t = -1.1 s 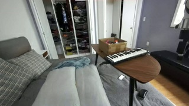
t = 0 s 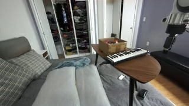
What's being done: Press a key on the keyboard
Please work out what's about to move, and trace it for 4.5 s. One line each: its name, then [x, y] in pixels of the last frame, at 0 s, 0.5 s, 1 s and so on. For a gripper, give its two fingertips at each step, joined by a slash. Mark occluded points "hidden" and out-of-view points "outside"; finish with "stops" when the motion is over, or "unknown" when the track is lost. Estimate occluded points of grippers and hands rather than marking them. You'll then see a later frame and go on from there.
gripper: [168, 50]/[165, 53] [157, 47]/[155, 48] [148, 48]/[148, 48] [143, 49]/[143, 49] [142, 50]/[142, 50] [143, 51]/[142, 51] [142, 51]/[142, 51] [142, 52]/[142, 52] [142, 52]/[142, 52] [142, 48]/[142, 48]

